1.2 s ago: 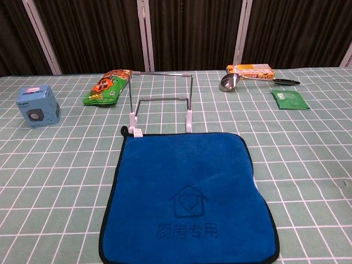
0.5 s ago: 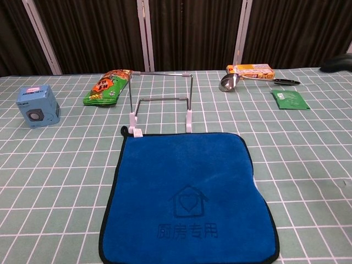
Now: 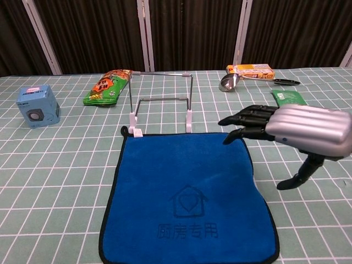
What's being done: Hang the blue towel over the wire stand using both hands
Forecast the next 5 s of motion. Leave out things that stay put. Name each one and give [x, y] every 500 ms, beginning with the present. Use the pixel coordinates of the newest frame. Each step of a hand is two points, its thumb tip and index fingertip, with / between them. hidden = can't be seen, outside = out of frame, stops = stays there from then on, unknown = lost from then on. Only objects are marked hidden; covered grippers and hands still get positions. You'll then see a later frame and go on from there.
blue towel: [186, 198] [186, 198] [184, 198] [179, 198] [178, 198] [178, 197] [179, 197] [179, 197] [180, 196] [183, 185] [182, 146]
left robot hand: outside outside outside outside [37, 166]/[71, 125] [86, 177]/[112, 156] [108, 182]/[131, 164] [121, 182]/[140, 169] [125, 177]/[136, 172] [124, 163]/[134, 158] [113, 123]/[124, 114]
right robot hand: [278, 187]/[224, 143] [260, 191]/[209, 163] [244, 179]/[203, 156] [229, 166]/[219, 166] [228, 162]/[219, 164] [227, 159]/[218, 161] [227, 158]/[218, 161] [227, 157]/[218, 160] [228, 156]/[219, 158] [230, 140]/[220, 141] [232, 92]/[218, 89]

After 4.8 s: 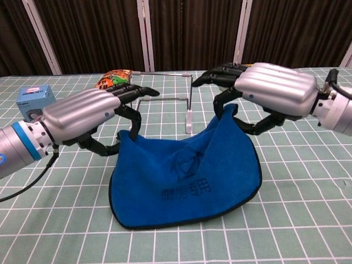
blue towel: [186, 171] [177, 107] [169, 78] [159, 51] [159, 47] [163, 71] [164, 86] [162, 92] [162, 95] [152, 102] [152, 102]
left robot hand: [121, 147]/[133, 139] [100, 86]/[111, 75] [109, 46]/[123, 31] [107, 13]/[121, 5] [107, 12]/[119, 0] [107, 47]/[117, 33] [106, 68]/[115, 55] [102, 73]/[109, 61] [99, 79]/[108, 63] [97, 88]/[114, 52] [96, 91]/[107, 40]
right robot hand: [233, 119]/[221, 118] [230, 51]/[215, 46] [221, 32]/[203, 18] [216, 14]/[199, 3] [213, 13]/[199, 0] [216, 43]/[202, 29] [217, 64]/[203, 49] [216, 68]/[203, 54] [220, 74]/[205, 54] [221, 91]/[196, 43] [230, 89]/[204, 39]

